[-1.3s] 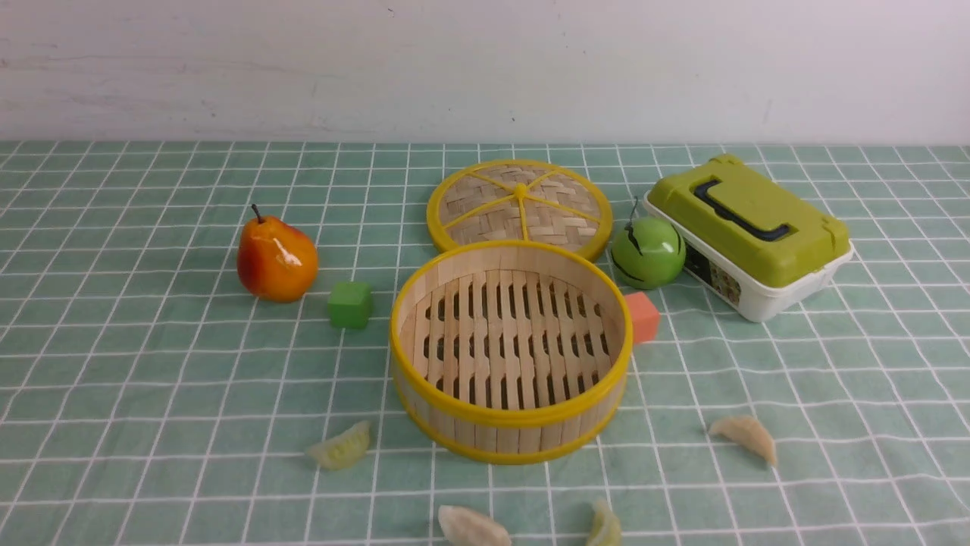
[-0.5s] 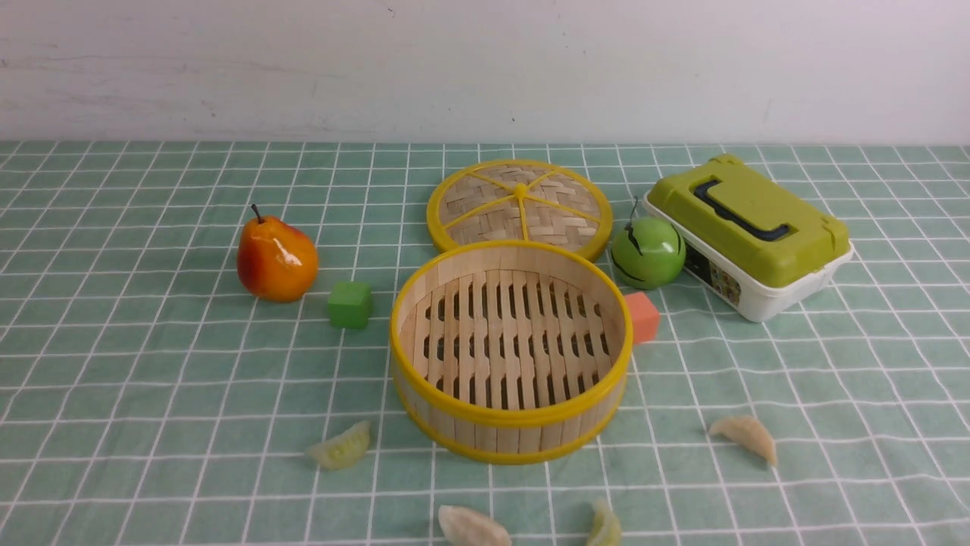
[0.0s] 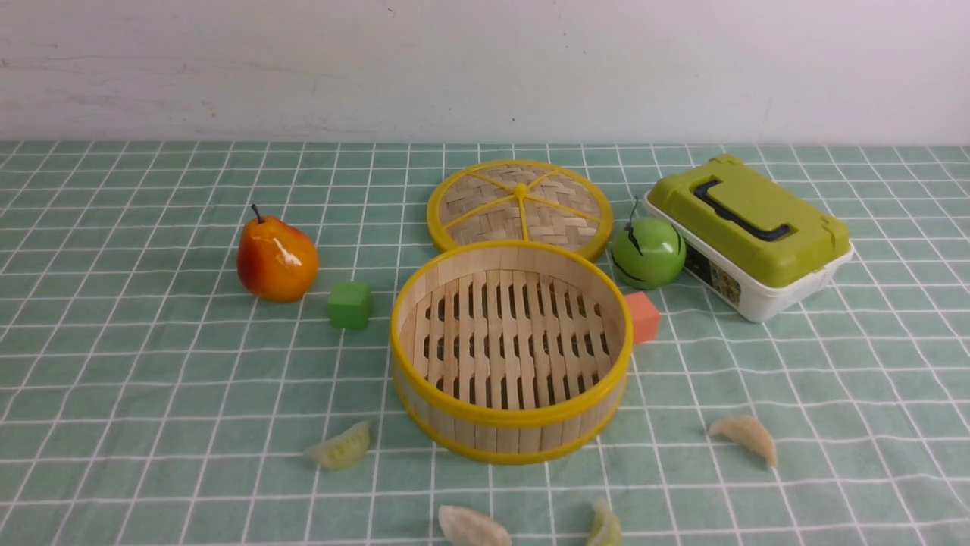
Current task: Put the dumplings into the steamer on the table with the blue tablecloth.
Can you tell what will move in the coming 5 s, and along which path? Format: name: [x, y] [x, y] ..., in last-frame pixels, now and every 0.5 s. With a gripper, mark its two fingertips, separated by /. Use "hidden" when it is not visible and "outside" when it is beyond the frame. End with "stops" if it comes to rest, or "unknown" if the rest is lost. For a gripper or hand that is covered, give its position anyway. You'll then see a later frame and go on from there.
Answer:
robot's left gripper: outside outside outside outside/[74, 544] outside [92, 540]/[94, 536] outside outside [137, 400]/[137, 400] [264, 384]/[264, 384] [303, 414]/[347, 445]
robot's right gripper: outside outside outside outside outside outside outside outside [826, 531]/[827, 531] outside [816, 489]/[818, 487]

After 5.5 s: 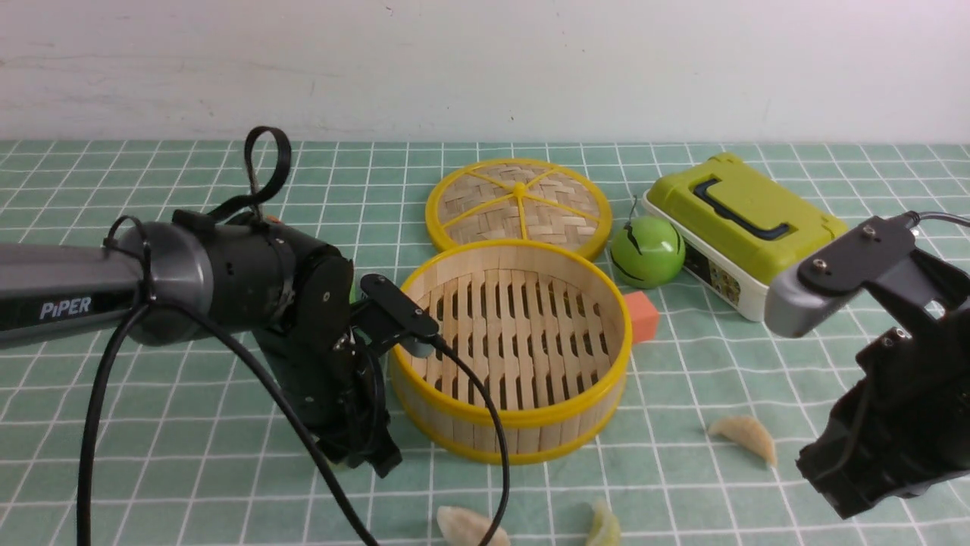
white dumpling: [473, 529] [473, 529] [473, 529] [473, 529] [473, 529] [473, 529] [477, 532] hidden [453, 303] [458, 308] [462, 311]
robot's left gripper: [343, 435]/[364, 459] [408, 296]/[430, 305] [528, 301]/[549, 305] [490, 273]/[555, 287] [433, 295]/[480, 339] [438, 499]/outside [473, 519]/outside [490, 438]/[508, 464] [441, 288]/[467, 294] [438, 313]/[486, 323] [359, 171]/[360, 171]
robot's right gripper: [810, 474]/[812, 472] [806, 466]/[808, 464] [850, 482]/[854, 479] [864, 460]/[870, 455] [875, 443]/[883, 438] [859, 433]/[869, 425] [860, 433]/[872, 425] [859, 428]/[872, 418] [854, 421]/[868, 411] [848, 416]/[862, 405] [702, 490]/[713, 475]

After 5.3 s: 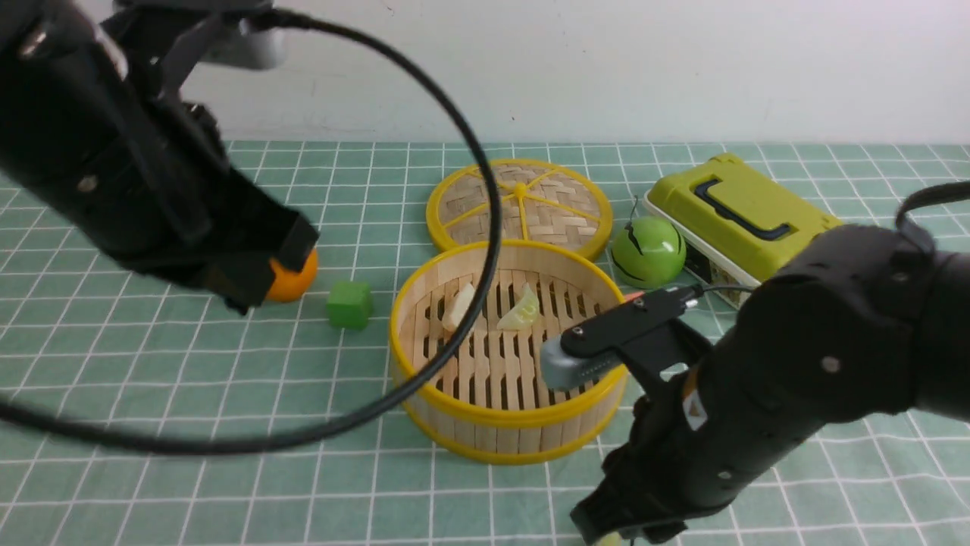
pale green dumpling: [605, 528] [596, 491] [587, 454] [574, 420] [541, 399] [507, 377] [494, 369] stops
beige dumpling: hidden hidden hidden [746, 437] [746, 437] [746, 437] [746, 434] [747, 430] [704, 413] [596, 375] [547, 356]
robot's left gripper: [260, 285]/[260, 285] [203, 434]/[203, 434] [204, 433]/[204, 433] [191, 425]/[191, 425] [187, 424]/[187, 424] [188, 422]/[189, 422] [190, 421]/[191, 422] [190, 420]/[192, 421] [190, 419]/[193, 421] [175, 423]/[180, 425] [71, 501]/[77, 504]
robot's right gripper: [616, 521]/[646, 502] outside/[622, 527] outside/[609, 539] [527, 358]/[549, 344] [485, 363]/[504, 353] [527, 375]/[577, 336] [734, 417]/[780, 386] [722, 447]/[751, 427] [674, 356]/[693, 344] [533, 348]/[552, 338] [538, 307]/[573, 291]

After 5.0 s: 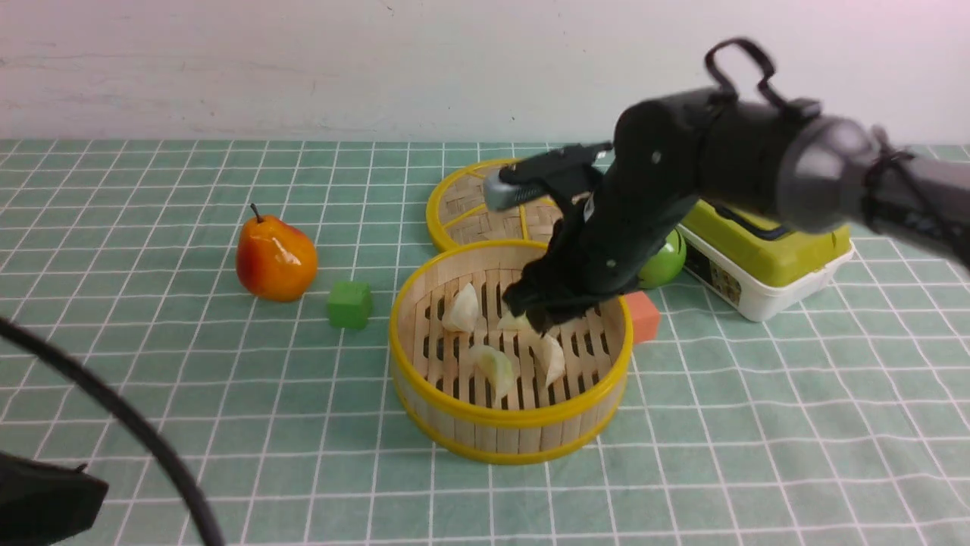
robot's left gripper: [84, 498]/[90, 501] outside outside outside outside outside outside outside outside [47, 499]/[47, 499] outside
robot's right gripper: [535, 325]/[570, 309] [660, 228]/[663, 227] [883, 323]/[883, 323] outside outside outside outside outside stops

